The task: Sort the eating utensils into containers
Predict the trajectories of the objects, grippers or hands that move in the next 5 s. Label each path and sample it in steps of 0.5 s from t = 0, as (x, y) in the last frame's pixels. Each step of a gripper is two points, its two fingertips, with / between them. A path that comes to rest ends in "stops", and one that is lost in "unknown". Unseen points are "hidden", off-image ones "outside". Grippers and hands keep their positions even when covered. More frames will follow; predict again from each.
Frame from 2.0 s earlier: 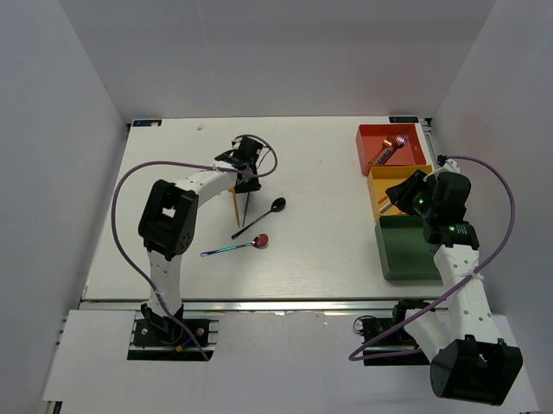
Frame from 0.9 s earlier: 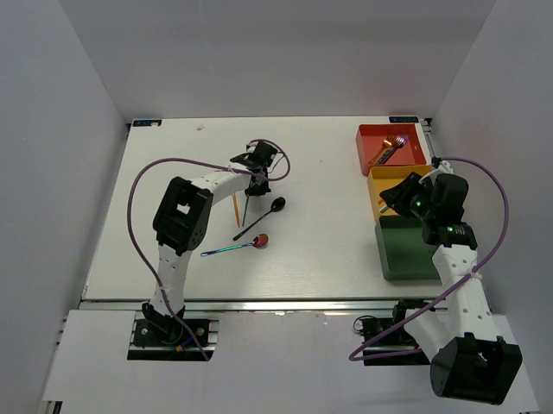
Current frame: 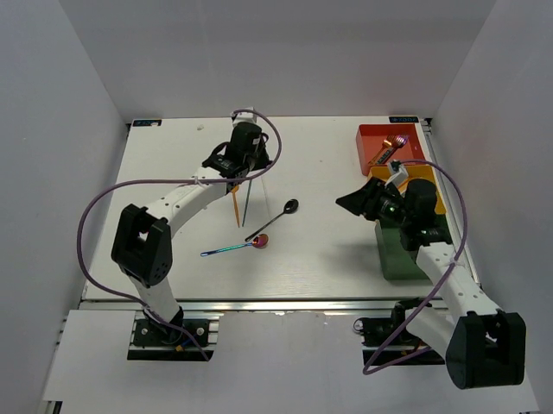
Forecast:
white chopstick: (262, 173) hidden hidden hidden hidden (268, 166) (302, 172) (347, 174) (403, 185) (399, 192) (397, 192)
robot's left gripper: (266, 156)/(266, 156) (248, 173)/(273, 169) (256, 182)/(267, 182) (263, 182)/(263, 182) (256, 167)/(256, 167) (264, 156)/(264, 156) (292, 175)/(292, 175) (293, 177)/(302, 173) (230, 162)/(261, 156) (210, 181)/(242, 179) (220, 177)/(251, 177)
robot's right gripper: (337, 199)/(346, 202) (336, 203)/(347, 207) (342, 206)/(354, 210) (342, 207)/(354, 211) (342, 207)/(354, 210) (329, 206)/(339, 206) (295, 200)/(306, 197) (294, 199)/(294, 199) (390, 189)/(390, 189) (399, 184)/(399, 185) (395, 176)/(408, 191)

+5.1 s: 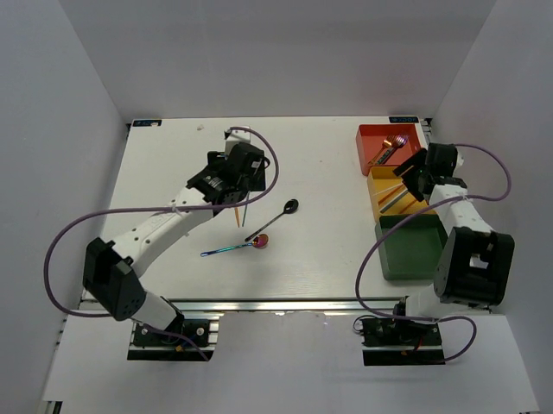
grey-green chopstick: (247, 203) (247, 203) (247, 203) (253, 203) (264, 204) (264, 204) (264, 203) (270, 190) (295, 213) (299, 216) (299, 216)
robot's left gripper: (223, 177)/(253, 177) (230, 183)/(258, 182) (235, 178)/(254, 177) (240, 195)/(250, 194) (235, 184)/(253, 183) (256, 199)/(267, 200) (266, 198)/(266, 198) (271, 185)/(271, 185) (289, 193)/(289, 193) (286, 196)/(309, 201) (298, 210)/(309, 220)
robot's right gripper: (396, 172)/(410, 188) (387, 178)/(394, 185) (376, 183)/(385, 189) (372, 188)/(381, 193) (369, 189)/(378, 194) (368, 189)/(376, 194) (365, 190)/(374, 194) (346, 192)/(354, 195) (308, 180)/(317, 184) (328, 187)/(347, 199) (363, 195)/(385, 207)

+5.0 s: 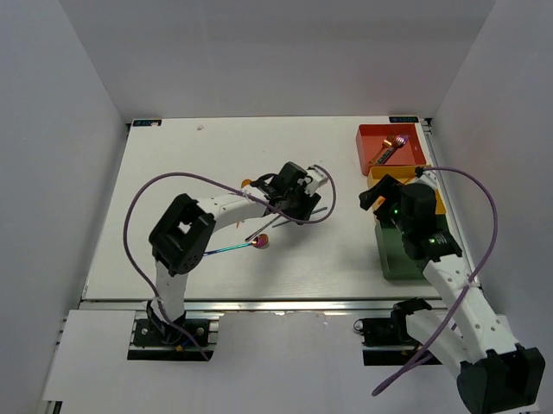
grey-green chopstick: (299, 216) (299, 216) (301, 223) (305, 220) (311, 225) (316, 225) (356, 190) (399, 187) (403, 185) (414, 182) (408, 191)
robot's left gripper: (297, 210)/(308, 219) (307, 209)/(314, 218) (316, 217)/(316, 217) (315, 212)/(315, 212) (326, 209)/(326, 209) (331, 205)/(331, 205) (289, 196)/(315, 203) (214, 214)/(244, 220) (205, 222)/(235, 227) stops
robot's right gripper: (362, 195)/(384, 207) (363, 200)/(387, 209) (363, 200)/(386, 209) (357, 199)/(376, 211) (340, 191)/(354, 201) (328, 196)/(331, 198) (367, 170)/(367, 171) (421, 174)/(421, 175) (422, 169)/(423, 169) (435, 166)/(436, 166) (420, 173)/(421, 174)

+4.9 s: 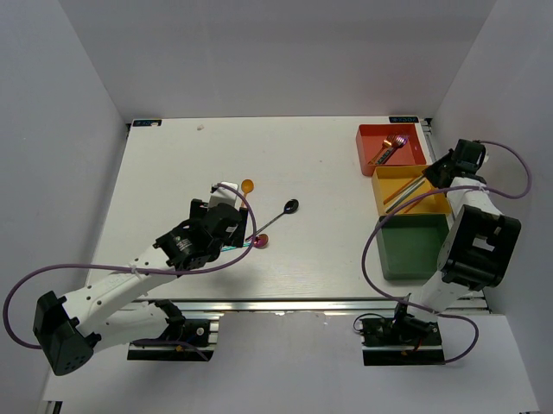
grey-green chopstick: (410, 191) (399, 195) (399, 190) (398, 189) hidden hidden hidden (398, 189) stops
orange spoon: (244, 202) (244, 202) (244, 202) (244, 202) (244, 202) (244, 202) (244, 203) (247, 210) (292, 212) (320, 218) (360, 217)
robot's left gripper: (206, 222)/(236, 228) (207, 222)/(237, 228) (207, 222)/(237, 228) (223, 233)/(249, 240) (234, 217)/(257, 221) (232, 198)/(244, 198) (240, 197)/(247, 197) (245, 200)/(246, 200) (298, 195)/(299, 195) (326, 213)/(327, 213) (307, 207)/(332, 211)
robot's right gripper: (425, 172)/(425, 173) (412, 176)/(412, 177) (404, 167)/(420, 186) (361, 172)/(381, 184) (354, 191)/(374, 199) (352, 200)/(371, 205) (350, 201)/(369, 206) (342, 206)/(358, 210) (324, 209)/(338, 213) (322, 196)/(333, 200) (341, 198)/(342, 198)

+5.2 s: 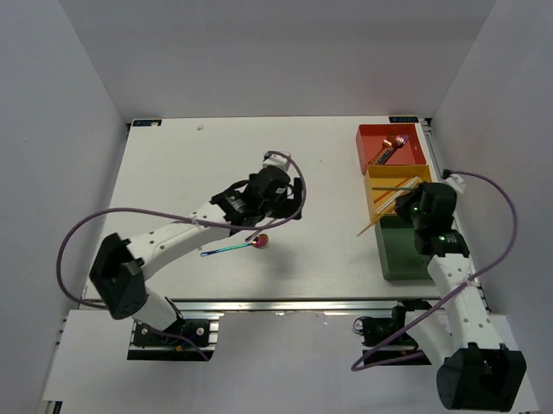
orange spoon: (384, 216) (416, 234) (415, 247) stops
black spoon: (273, 219) (273, 219) (273, 219) (273, 219) (273, 219) (271, 218) (272, 217) (286, 211) (339, 197) (401, 189) (410, 226)
iridescent metal spoon: (237, 246) (237, 246) (237, 246) (237, 246) (237, 246) (237, 246) (245, 253) (258, 264) stops
robot's left gripper: (271, 202)/(300, 206) (212, 212)/(242, 217) (203, 220)/(232, 225) (227, 238)/(251, 249) (271, 209)/(290, 218) (269, 211)/(280, 216) (278, 214)/(278, 214) (283, 206)/(283, 206) (347, 185)/(347, 185) (409, 178)/(409, 178) (426, 215)/(426, 215)
robot's right gripper: (398, 199)/(399, 200) (441, 223)/(442, 224) (432, 213)/(452, 234) (408, 206)/(428, 223) (394, 206)/(413, 219) (388, 205)/(406, 217) (387, 204)/(404, 216) (374, 208)/(387, 219) (411, 179)/(429, 193) (439, 179)/(464, 197) (437, 189)/(464, 206)

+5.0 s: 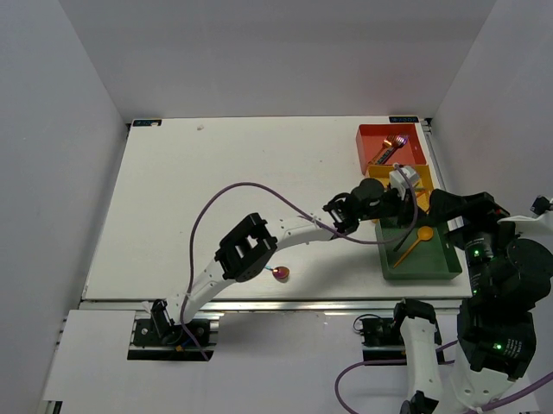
black spoon: (410, 226) (407, 236) (411, 249) stops
iridescent metal spoon: (258, 264) (258, 264) (258, 264) (258, 264) (258, 264) (258, 264) (259, 264) (262, 262) (268, 258) (299, 232) (329, 207)
robot's left gripper: (425, 213)/(425, 213) (423, 222)/(425, 225) (410, 222)/(425, 238) (304, 183)/(335, 179) (245, 250)/(269, 240) (246, 256)/(257, 243) (252, 263)/(261, 252) (257, 261)/(260, 259) (262, 257)/(262, 257) (284, 229)/(284, 229) (329, 205)/(329, 205)
robot's right gripper: (438, 188)/(464, 206) (435, 192)/(462, 209) (434, 191)/(461, 208) (432, 184)/(460, 199) (405, 194)/(431, 207) (400, 195)/(426, 206) (398, 194)/(424, 204) (398, 194)/(424, 204) (396, 194)/(422, 204) (392, 190)/(417, 199) (407, 180)/(435, 189)

